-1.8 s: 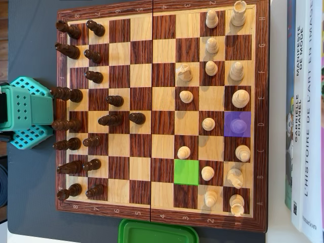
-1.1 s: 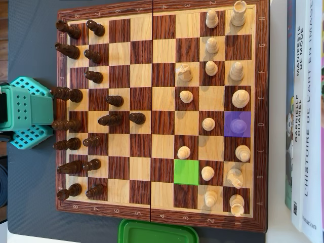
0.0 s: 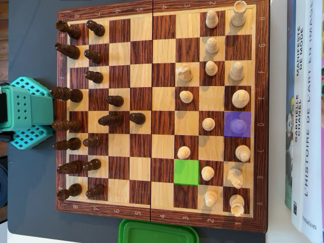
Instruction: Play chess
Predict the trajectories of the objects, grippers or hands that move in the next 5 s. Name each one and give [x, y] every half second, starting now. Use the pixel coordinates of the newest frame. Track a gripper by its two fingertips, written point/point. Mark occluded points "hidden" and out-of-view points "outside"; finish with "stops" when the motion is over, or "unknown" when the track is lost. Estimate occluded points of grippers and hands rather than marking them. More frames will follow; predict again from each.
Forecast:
gripper: outside outside outside outside outside outside outside [90, 71]/[88, 91] [71, 84]/[69, 103] [109, 94]/[110, 110] [178, 102]/[180, 116]

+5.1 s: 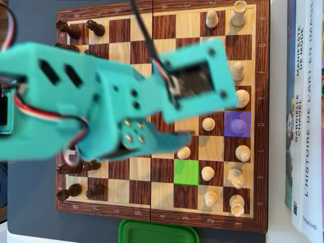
white chess queen: [238, 126] hidden hidden hidden hidden hidden hidden hidden hidden [241, 122] [223, 123]
gripper: [181, 112]/[183, 126] [209, 127]/[211, 140] [228, 122]/[230, 135] [237, 116]/[239, 129] [236, 117]/[239, 130] [233, 117]/[235, 129] [237, 117]/[240, 129] [237, 117]/[237, 120] [237, 117]/[237, 120] [237, 116]/[238, 119] [216, 115]/[216, 118]

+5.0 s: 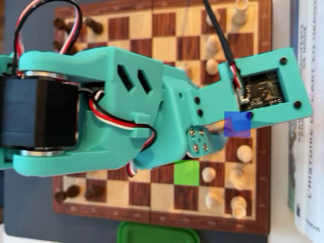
white chess queen: [223, 123] [211, 151] [189, 168] [170, 187] [172, 192] [180, 183] [180, 179] stops
gripper: [216, 115]/[216, 118] [209, 141]/[210, 144] [191, 156]/[191, 159] [172, 168]/[172, 172] [171, 186]/[172, 189] [180, 172]/[181, 175] [180, 171]/[181, 174] [179, 171]/[180, 173] [178, 174]/[179, 176] [178, 173]/[180, 178] [175, 171]/[176, 176]

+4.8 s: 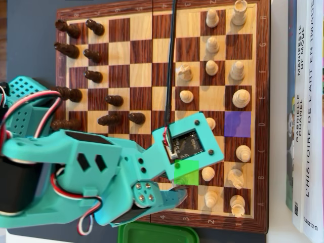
gripper: [175, 174]/[176, 179] [175, 167]/[177, 172] [180, 173]/[181, 178] [179, 174]/[181, 179] [173, 169]/[176, 177] [174, 168]/[177, 178] [174, 168]/[179, 183] [174, 171]/[179, 187] [174, 173]/[179, 190] [152, 170]/[152, 191] [130, 122]/[128, 145]

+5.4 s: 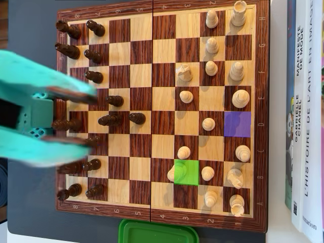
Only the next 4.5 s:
gripper: [96, 99]/[93, 130] outside outside outside outside stops

